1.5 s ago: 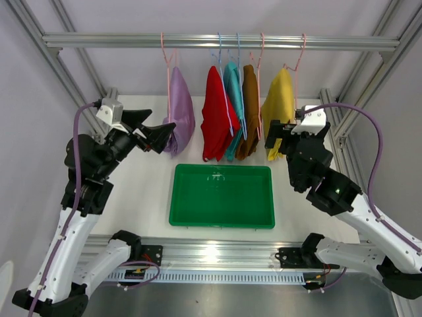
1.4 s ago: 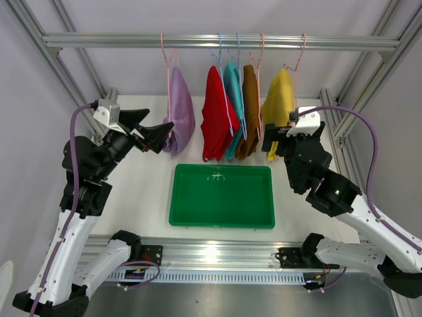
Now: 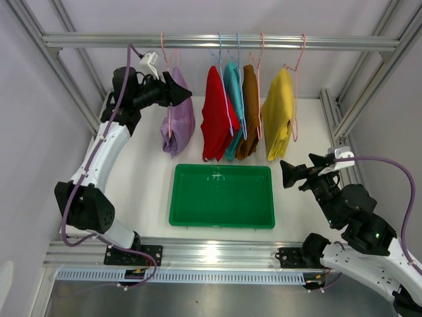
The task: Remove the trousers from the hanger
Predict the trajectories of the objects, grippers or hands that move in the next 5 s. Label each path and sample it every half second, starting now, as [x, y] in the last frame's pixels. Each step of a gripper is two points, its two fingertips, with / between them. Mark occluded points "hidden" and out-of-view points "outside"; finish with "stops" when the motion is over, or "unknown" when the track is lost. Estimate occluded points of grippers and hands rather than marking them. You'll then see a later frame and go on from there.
purple trousers: [179, 114] [180, 117] [181, 121] [177, 125] [163, 132] [150, 138] [142, 158] [145, 163] stops
pink wire hanger: [169, 87] [172, 87] [175, 86] [171, 89] [155, 96] [139, 104] [133, 121] [131, 129] [132, 133] stops
left gripper: [166, 72]/[192, 94] [175, 80]/[191, 94] [184, 89]/[190, 95] [184, 95]/[185, 97] [171, 101]/[172, 103] [157, 106]/[158, 109] [150, 125]/[151, 128] [146, 132]/[146, 136] [146, 136]/[146, 139] stops
right gripper: [281, 161]/[310, 155] [279, 161]/[308, 155] [276, 162]/[305, 155] [273, 162]/[302, 155] [269, 164]/[297, 155] [264, 165]/[292, 156] [239, 178]/[263, 166] [197, 207]/[214, 189] [165, 206]/[185, 187] [150, 197]/[176, 162] [146, 189]/[177, 156]

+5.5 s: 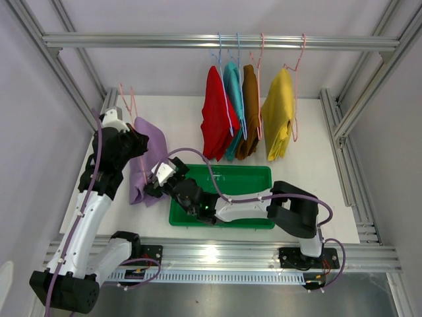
purple trousers: [148, 163] [149, 162] [150, 161] [152, 155] [154, 148] [187, 159] [228, 176] [252, 185] [258, 184] [250, 188] [236, 193]
pink wire hanger: [134, 133] [134, 132] [135, 131] [132, 129] [128, 127] [129, 127] [130, 126] [132, 126] [136, 127] [140, 128] [143, 129]
left gripper: [148, 136]/[148, 139] [148, 137]/[148, 140] [150, 137]/[150, 140] [145, 137]/[145, 140] [140, 137]/[140, 140] [140, 141]/[141, 144] [141, 146]/[142, 149] [143, 149]/[144, 151] [146, 149]/[147, 152] [148, 150]/[150, 153] [150, 151]/[151, 154]
right gripper: [145, 189]/[175, 158] [149, 184]/[164, 167] [150, 182]/[154, 177] [148, 164]/[155, 157] [146, 146]/[157, 135] [183, 152]/[192, 143] [232, 166]/[238, 160] [267, 174]/[271, 169] [278, 174]/[281, 170] [251, 179]/[255, 174] [212, 183]/[216, 179]

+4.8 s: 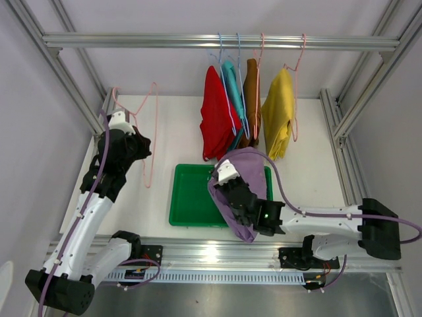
purple trousers: [239, 193] [230, 195] [221, 196] [212, 198] stops
pink wire hanger: [142, 129] [144, 129] [145, 129] [146, 129] [148, 129] [149, 130] [151, 131] [153, 131] [154, 130] [148, 116] [150, 95]
left gripper: [150, 151]/[151, 154] [150, 152]/[152, 154] [151, 152]/[152, 155] [152, 153]/[153, 155] [152, 153]/[154, 155] [154, 153]/[155, 156] [155, 154]/[156, 157] [156, 154]/[157, 157] [156, 155]/[158, 157] [152, 145]/[154, 148] [155, 123]/[156, 126]
right gripper: [214, 184]/[218, 180] [208, 181]/[211, 177] [202, 178]/[205, 174] [195, 176]/[198, 172] [188, 188]/[191, 185] [197, 180]/[200, 177] [204, 174]/[207, 170] [206, 173]/[210, 170] [210, 186]/[214, 183] [211, 195]/[216, 191] [214, 193]/[220, 187]

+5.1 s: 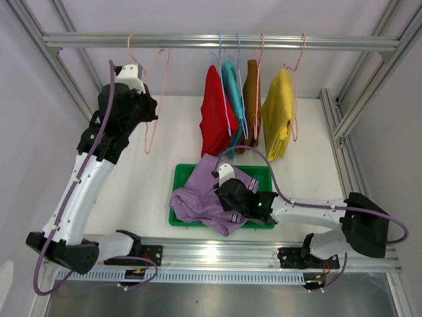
pink wire hanger: [151, 89] [161, 75] [168, 70] [170, 81] stops
left gripper: [156, 116]/[158, 118] [167, 96]/[168, 99] [173, 91]/[174, 94] [172, 102]/[175, 105] [165, 114]/[175, 115] [166, 116]/[181, 119] [182, 103]/[198, 113] [198, 89]/[215, 108] [212, 79]/[229, 102] [221, 75]/[235, 96] [221, 79]/[230, 93]
right gripper: [215, 192]/[222, 186] [222, 185]/[229, 178] [223, 189]/[230, 181] [220, 190]/[228, 182] [213, 193]/[224, 183] [211, 194]/[222, 183] [215, 192]/[227, 183] [219, 191]/[231, 183] [225, 190]/[236, 183] [231, 191]/[243, 184] [232, 191]/[243, 183]

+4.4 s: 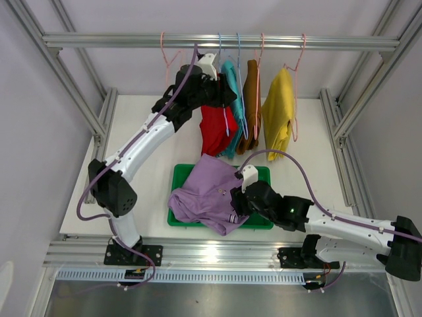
red trousers: [216, 115] [213, 115] [210, 116] [207, 116] [203, 117] [197, 120] [194, 124] stops
blue wire hanger: [221, 86] [217, 86] [214, 86] [209, 85] [201, 85] [190, 93] [184, 102] [182, 109] stops
left gripper: [221, 74]/[236, 97] [221, 78]/[231, 93] [221, 82]/[226, 90] [218, 84]/[220, 87] [209, 88]/[210, 91] [198, 105]/[199, 108] [191, 118]/[193, 120] [190, 124]/[192, 127] [190, 126]/[192, 129] stops
right gripper: [231, 191]/[243, 184] [232, 191]/[243, 183] [232, 190]/[243, 183] [232, 190]/[243, 183] [227, 186]/[239, 179] [213, 178]/[227, 169] [199, 169]/[215, 158] [188, 161]/[207, 147] [184, 157]/[210, 138] [180, 151]/[207, 133] [185, 145]/[190, 141]

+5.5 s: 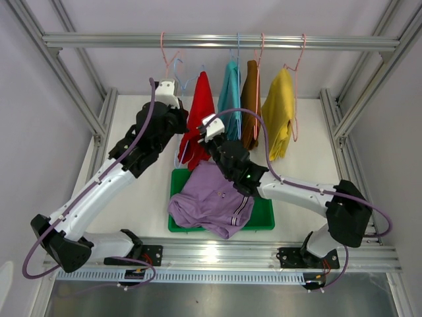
red trousers: [199, 124] [206, 123] [219, 120] [241, 130] [263, 151] [256, 171] [239, 188] [228, 198] [220, 205] stops
blue wire hanger: [187, 111] [191, 110] [198, 109] [200, 113] [201, 115] [196, 115] [187, 112] [182, 109] stops
left gripper: [187, 129]/[189, 131] [188, 129]/[190, 131] [190, 130]/[192, 132] [193, 133]/[195, 135] [196, 136]/[198, 138] [193, 135]/[195, 137] [185, 133]/[187, 135] [180, 132]/[182, 134] stops
right gripper: [198, 133]/[201, 129] [211, 123]/[214, 118] [228, 114]/[231, 108] [276, 132]/[279, 127] [292, 154]/[295, 148] [276, 166]/[279, 161] [241, 176]/[244, 171] [200, 195]/[208, 186] [184, 211]/[197, 197] [193, 209]/[204, 198] [201, 206]/[210, 197]

